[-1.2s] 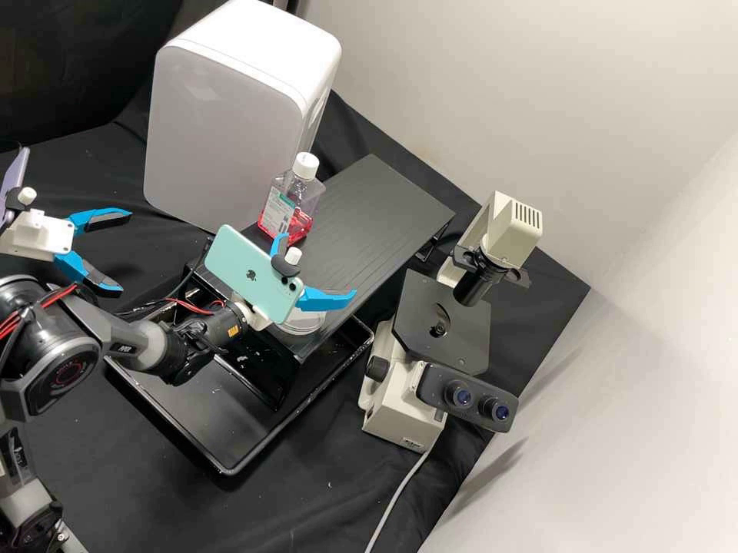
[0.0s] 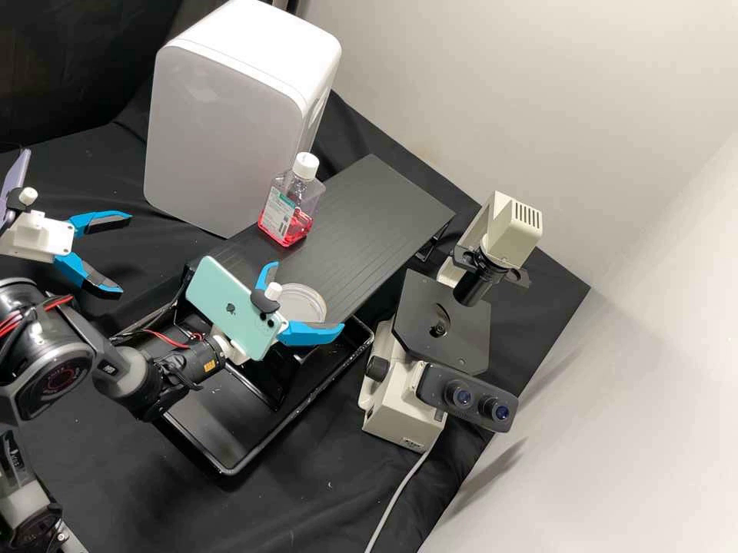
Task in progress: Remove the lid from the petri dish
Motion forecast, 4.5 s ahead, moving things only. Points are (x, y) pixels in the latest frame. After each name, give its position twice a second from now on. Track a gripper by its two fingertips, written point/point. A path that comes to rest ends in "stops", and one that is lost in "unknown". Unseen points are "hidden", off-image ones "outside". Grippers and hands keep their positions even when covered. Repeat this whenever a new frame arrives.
clear round petri dish lid: (300, 306) (300, 306) (300, 306) (301, 306) (301, 307) (301, 308) (294, 290) (284, 286) (275, 283) (266, 281)
robot's left gripper: (112, 288)/(123, 218) (112, 287)/(123, 218) (112, 287)/(123, 218) (113, 287)/(123, 217) (113, 287)/(123, 217) (113, 287)/(123, 217) (113, 286)/(123, 217) (113, 287)/(123, 218) (115, 284)/(122, 215) (122, 262)/(112, 192)
robot's right gripper: (339, 330)/(278, 268) (335, 325)/(288, 276) (333, 325)/(290, 279) (333, 326)/(290, 279) (329, 314)/(284, 266) (301, 280)/(250, 239) (299, 290)/(250, 252) (303, 298)/(235, 246) (302, 299)/(233, 246) (278, 322)/(208, 263)

